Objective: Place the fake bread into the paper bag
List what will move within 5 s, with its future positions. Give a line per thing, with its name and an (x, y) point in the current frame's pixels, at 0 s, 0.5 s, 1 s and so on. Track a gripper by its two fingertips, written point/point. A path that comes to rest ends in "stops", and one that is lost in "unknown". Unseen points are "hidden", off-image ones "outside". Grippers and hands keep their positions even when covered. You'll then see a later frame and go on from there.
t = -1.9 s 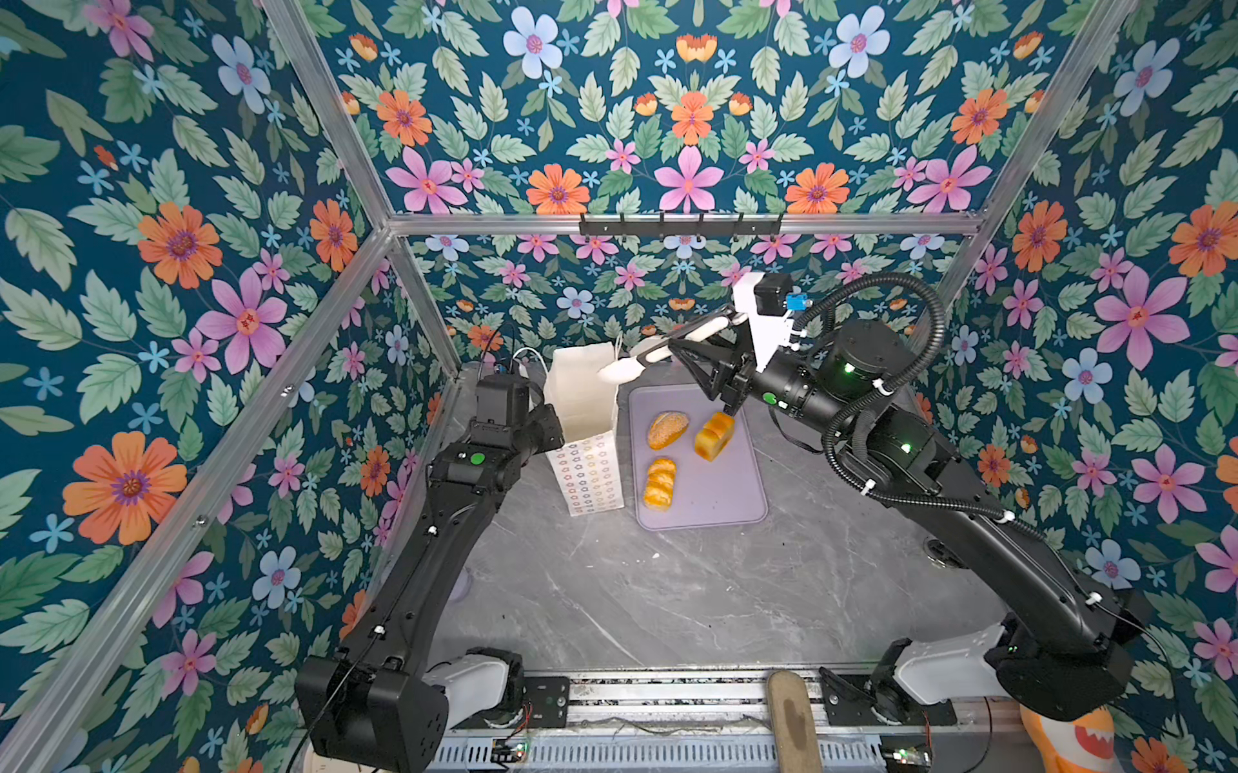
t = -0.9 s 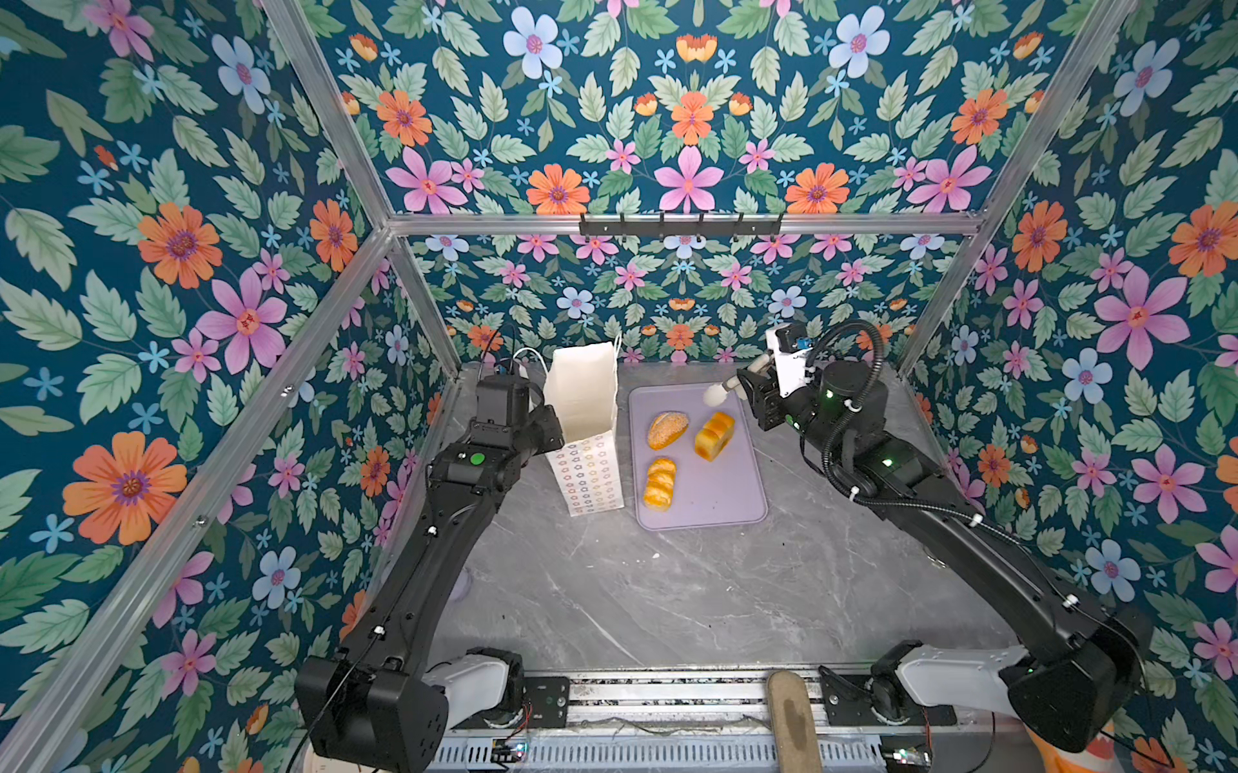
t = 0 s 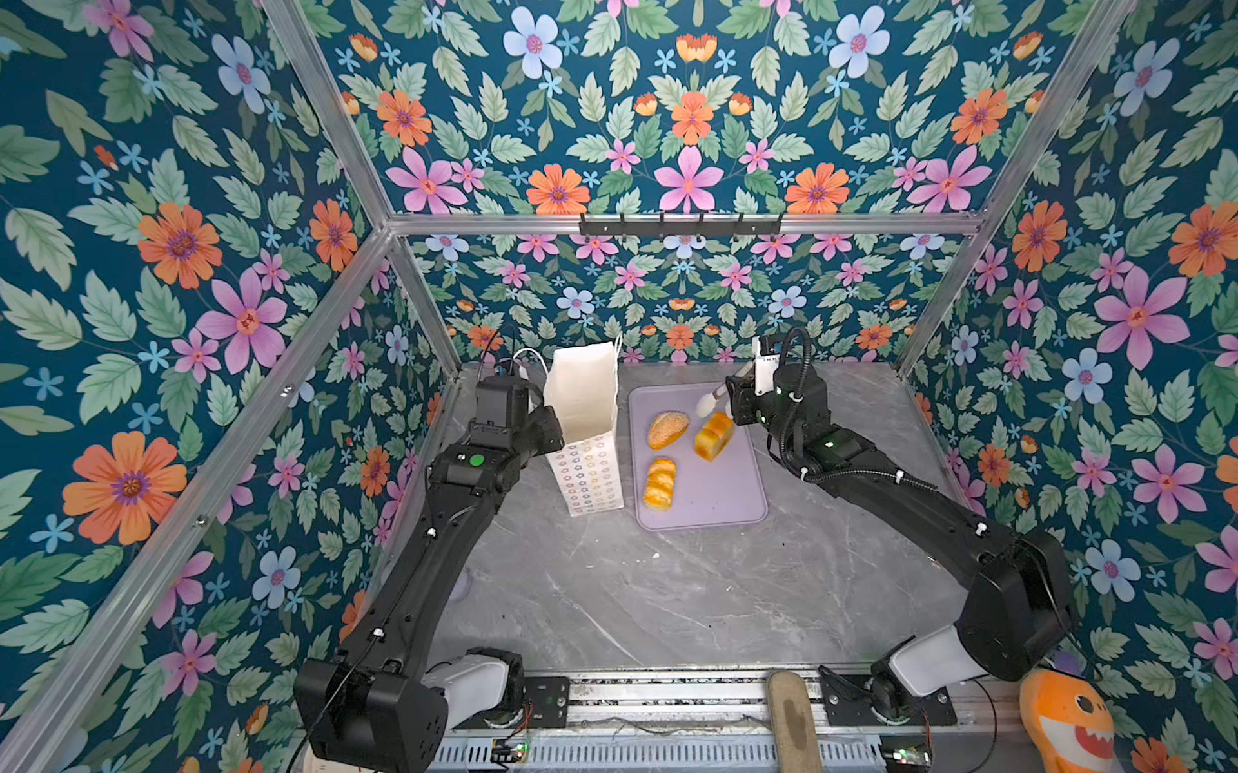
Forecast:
ridged yellow bread: (660, 481) (660, 481) (660, 481) (660, 481) (659, 481) (657, 478) (657, 470) (656, 461) (657, 431) (625, 392) (582, 364)
white-tipped tongs: (731, 388) (714, 396) (696, 417) (680, 440) (674, 453) (673, 454) (674, 447) (675, 441) (681, 407) (654, 362) (612, 332)
right gripper: (725, 379)/(737, 386) (708, 388)/(720, 396) (687, 414)/(702, 421) (669, 435)/(686, 441) (663, 447)/(679, 452) (662, 448)/(675, 452) (663, 442)/(675, 445) (663, 435)/(675, 439) (673, 403)/(683, 407) (648, 359)/(658, 362) (605, 329)/(615, 329)

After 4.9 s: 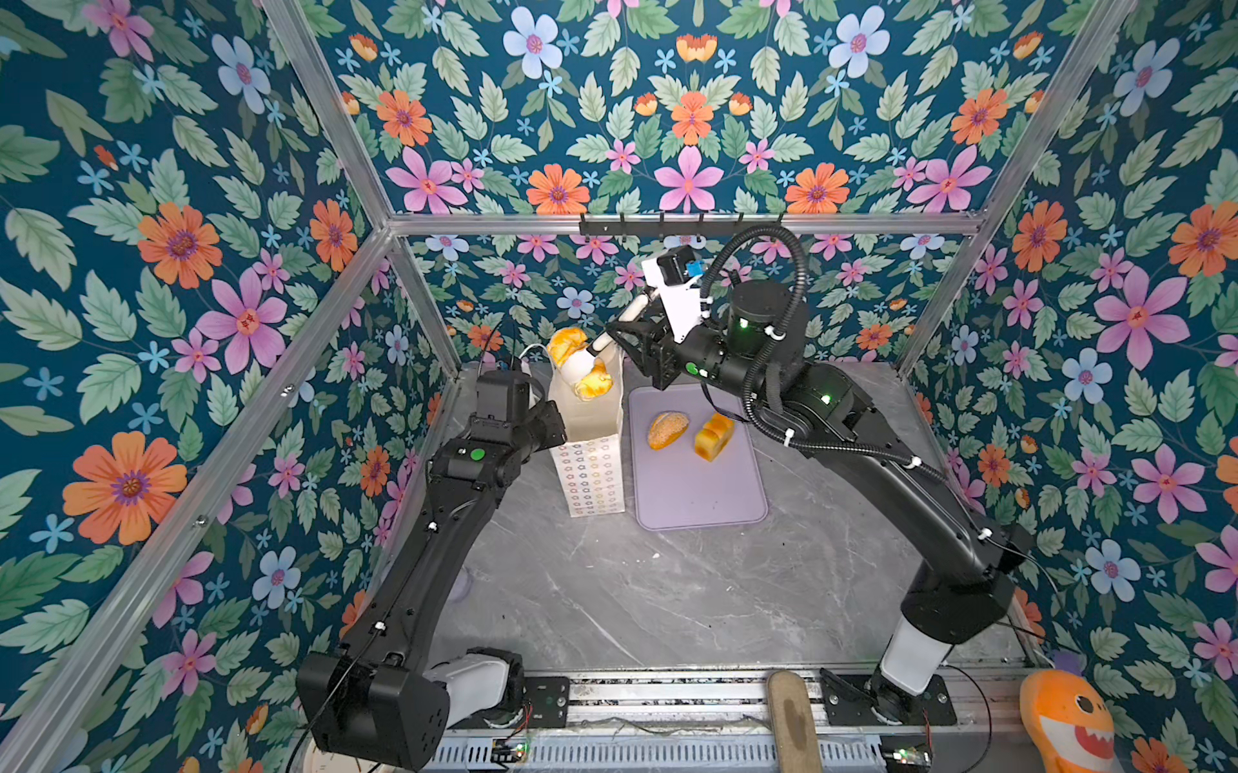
ridged yellow bread: (580, 363) (590, 365) (586, 371) (585, 387) (587, 401) (589, 409) (591, 415) (595, 423) hidden hidden hidden
white-tipped tongs: (613, 330) (606, 336) (600, 342) (595, 357) (594, 371) (593, 381) (591, 383) (589, 379) (586, 349) (623, 311) (686, 306)
right gripper: (607, 329)/(617, 329) (598, 330)/(609, 332) (590, 336)/(604, 338) (585, 349)/(599, 351) (583, 362)/(596, 364) (580, 373)/(595, 374) (577, 377)/(593, 375) (573, 377)/(592, 372) (574, 349)/(590, 343) (615, 308)/(627, 307) (679, 303)/(692, 303)

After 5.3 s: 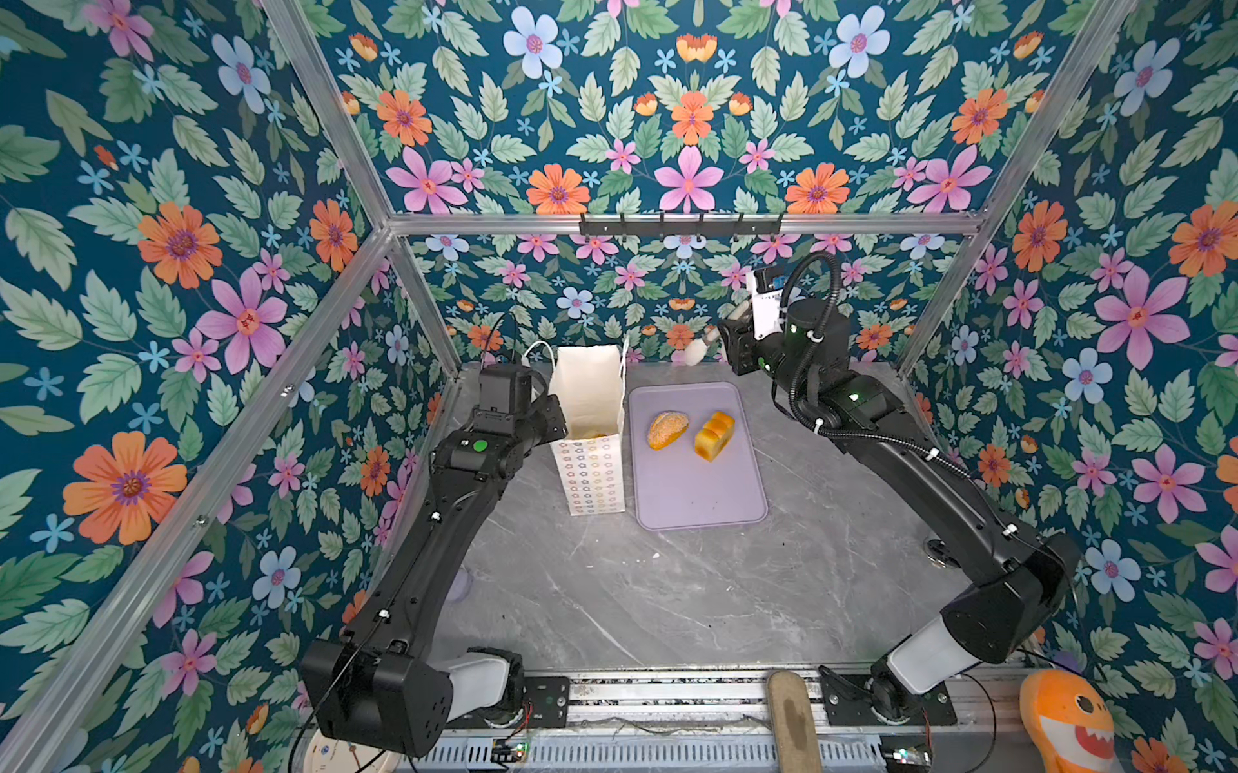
white-tipped tongs: (725, 329) (725, 368) (706, 402) (704, 402) (712, 412) (722, 414) (728, 386) (739, 394) (735, 402) (733, 410) (732, 414)
right gripper: (718, 323)/(731, 327) (718, 359)/(731, 365) (694, 394)/(712, 400) (691, 392)/(708, 400) (699, 402)/(716, 408) (706, 404)/(724, 410) (717, 378)/(733, 383) (729, 385)/(745, 388) (723, 392)/(741, 396) (722, 400)/(739, 404) (720, 404)/(736, 408)

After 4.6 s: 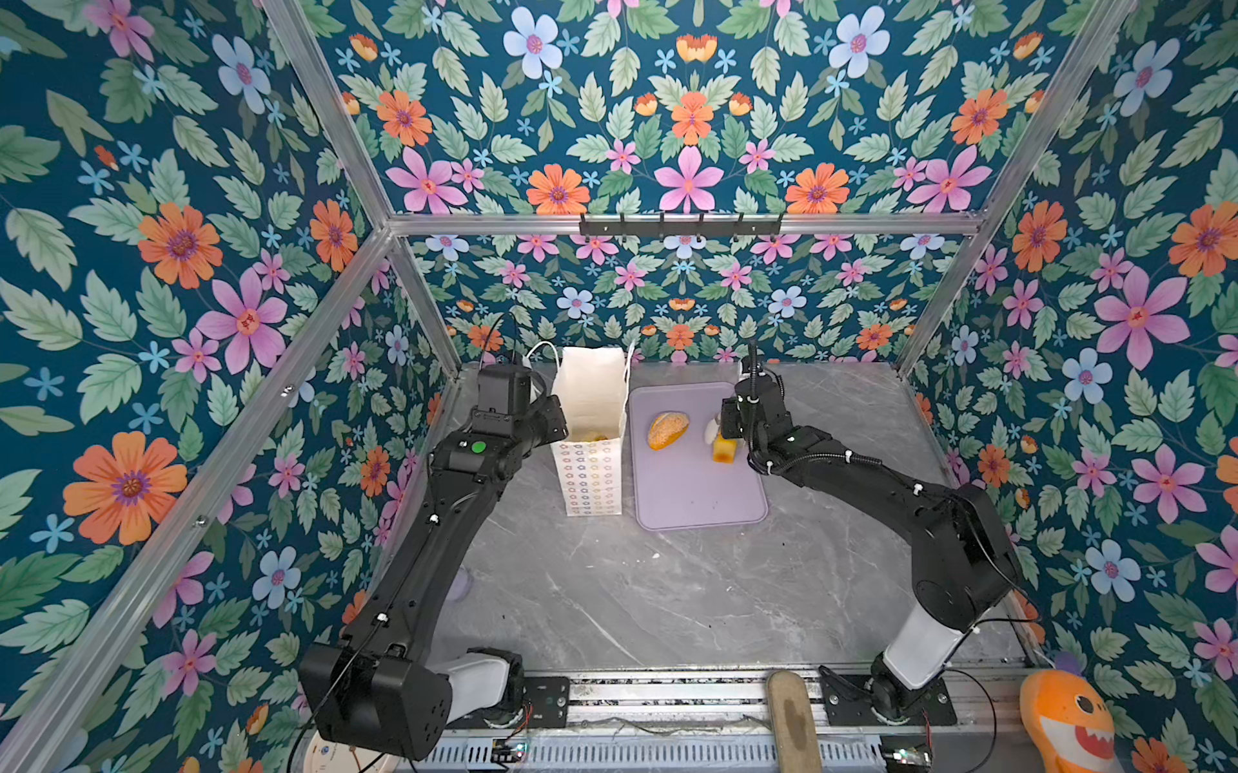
rectangular golden pastry: (725, 439) (725, 439) (721, 439) (716, 420) (694, 385) (656, 359) (617, 347) (591, 362) (597, 382) (595, 400) (591, 412)
white-tipped tongs: (733, 412) (732, 414) (731, 415) (733, 398) (722, 360) (700, 330) (668, 315) (635, 327) (622, 349) (610, 368) (602, 383)
right gripper: (722, 402)/(739, 406) (720, 405)/(735, 409) (720, 406)/(732, 408) (721, 389)/(733, 392) (714, 355)/(724, 358) (694, 326)/(703, 325) (663, 310)/(672, 310) (627, 322)/(639, 324) (614, 343)/(626, 345) (601, 362)/(613, 363) (591, 377)/(603, 377)

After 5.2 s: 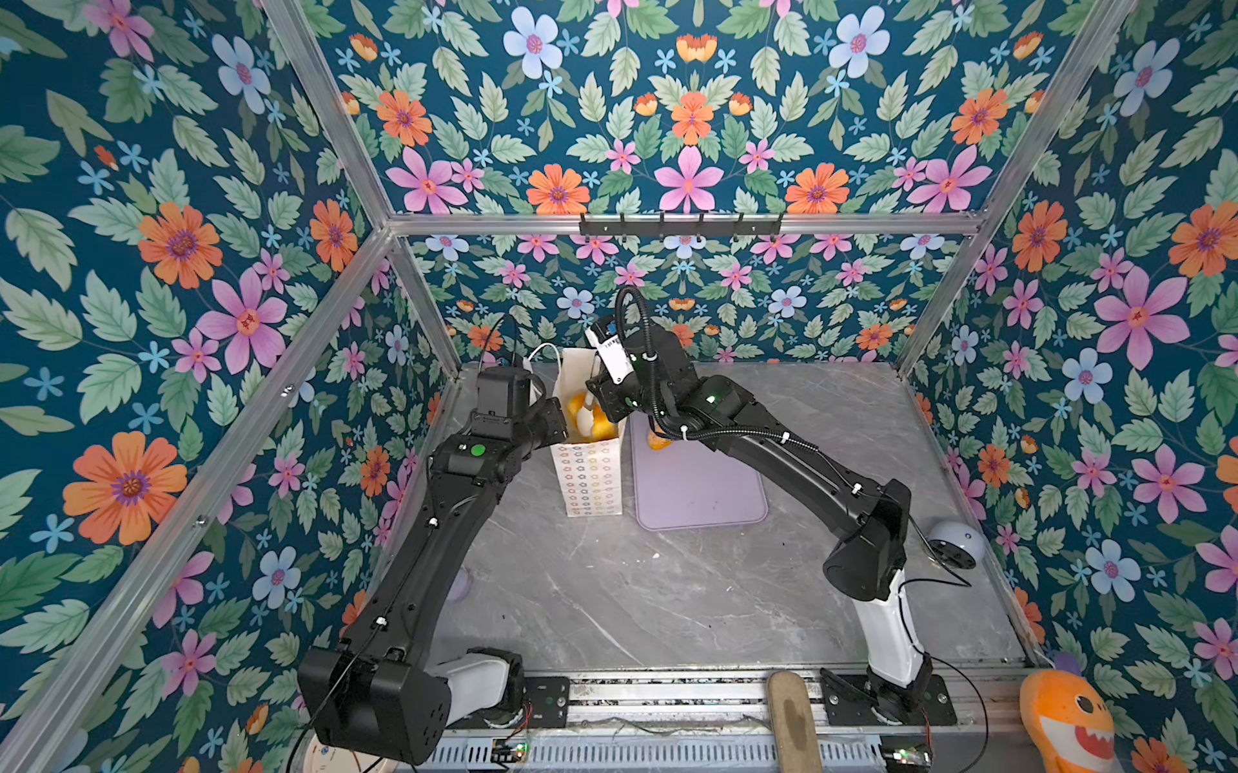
white-tipped tongs: (600, 388) (596, 394) (594, 377) (598, 363) (630, 341) (707, 332) (741, 352) (713, 373) (691, 384) (675, 395) (669, 404)
right gripper: (588, 383)/(600, 383) (582, 390)/(598, 388) (578, 379)/(598, 375) (586, 365)/(604, 361) (618, 339)/(633, 339) (699, 328)/(712, 329) (734, 346)/(747, 351) (702, 366)/(718, 371) (680, 376)/(695, 382) (663, 386)/(679, 393) (657, 395)/(672, 402)

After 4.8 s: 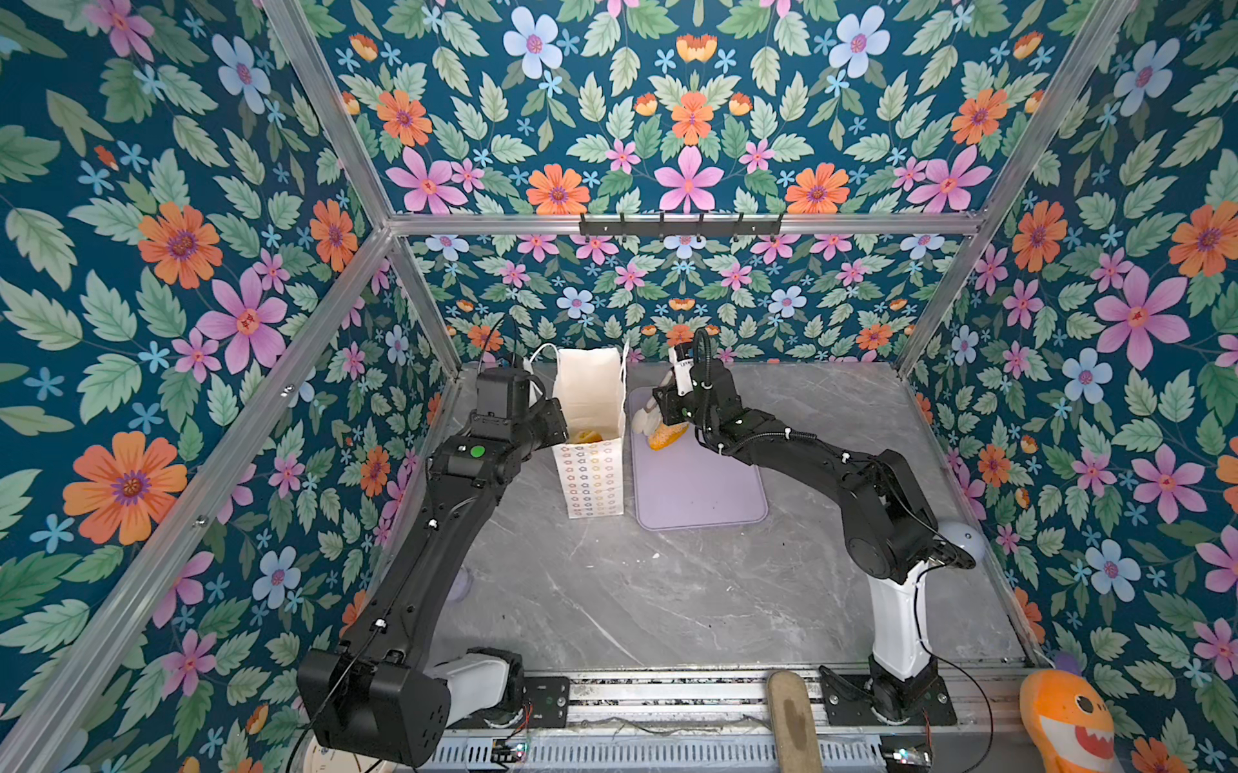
oval bread roll: (667, 429) (670, 429) (673, 429) (675, 429) (676, 429) (676, 429) (675, 429) (676, 424) (665, 407) (636, 382) (607, 356)
white-tipped tongs: (665, 402) (675, 406) (683, 405) (688, 400) (688, 397) (686, 398) (684, 402) (686, 398) (683, 381) (668, 354) (654, 326)
right gripper: (654, 392)/(669, 400) (663, 399)/(677, 404) (672, 399)/(686, 402) (676, 392)/(692, 395) (676, 388)/(691, 392) (675, 391)/(690, 394) (673, 394)/(687, 398) (674, 391)/(687, 395) (671, 374)/(683, 378) (657, 349)/(668, 351) (642, 323)/(654, 324)

